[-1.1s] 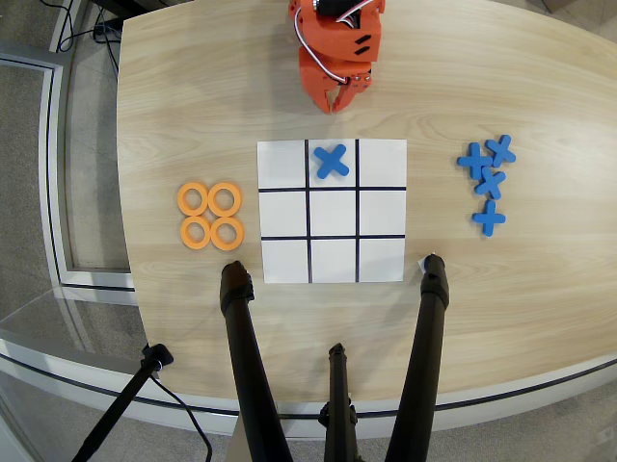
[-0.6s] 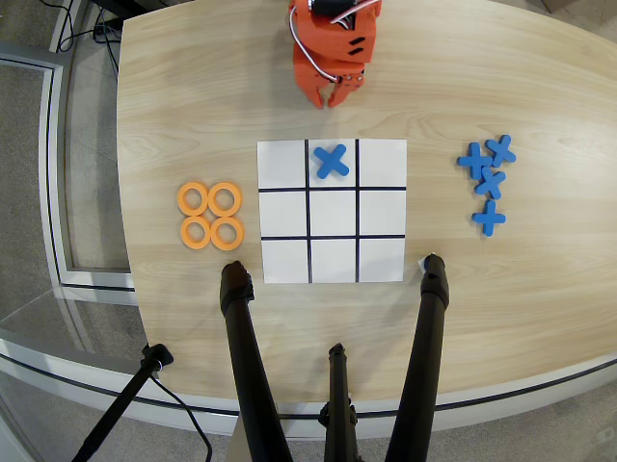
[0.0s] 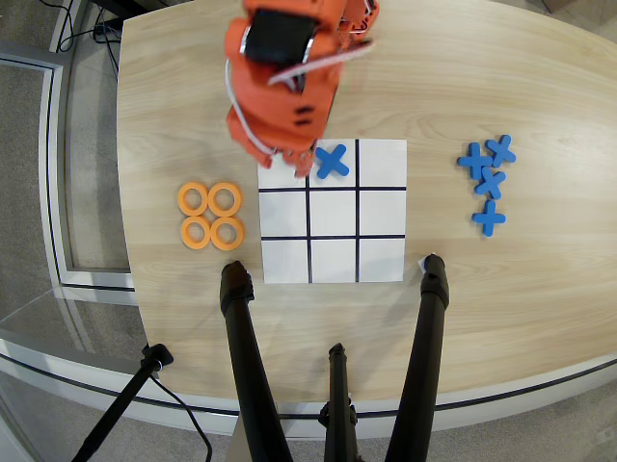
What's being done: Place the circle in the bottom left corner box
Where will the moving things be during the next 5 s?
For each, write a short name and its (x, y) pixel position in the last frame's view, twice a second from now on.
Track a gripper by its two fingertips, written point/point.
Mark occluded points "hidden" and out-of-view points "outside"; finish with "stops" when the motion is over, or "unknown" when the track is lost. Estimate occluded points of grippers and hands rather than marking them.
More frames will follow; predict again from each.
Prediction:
orange ring: (225, 199) (225, 199) (225, 198) (225, 196) (225, 195) (221, 183) (205, 158) (247, 143) (333, 140) (418, 137) (399, 151)
gripper: (275, 168)/(297, 175) (235, 201)/(264, 213) (229, 200)/(256, 212) (234, 196)/(260, 207) (234, 191)/(259, 203) (227, 177)/(250, 188) (219, 145)/(231, 150) (221, 131)/(225, 132) (291, 157)/(295, 159) (432, 139)/(436, 140) (410, 153)/(414, 154)

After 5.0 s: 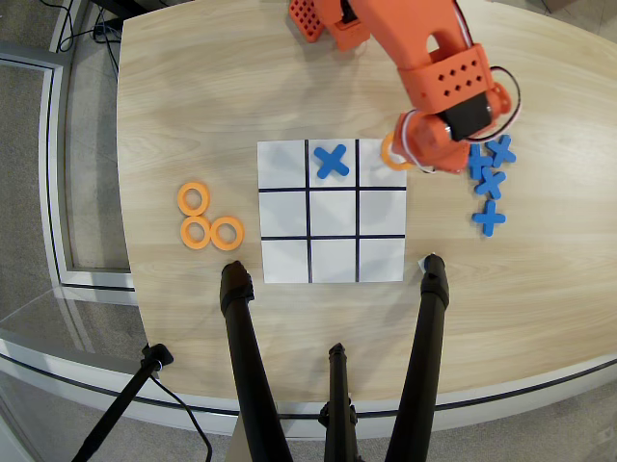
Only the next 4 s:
orange ring: (399, 151) (375, 151) (379, 161) stops
gripper: (410, 153)/(414, 154) (388, 153)/(391, 154) (391, 160)/(395, 161) (392, 160)/(399, 161) (405, 184)/(423, 189) (364, 137)/(384, 138) (332, 116)/(333, 116) (259, 73)/(259, 73) (245, 16)/(245, 16)

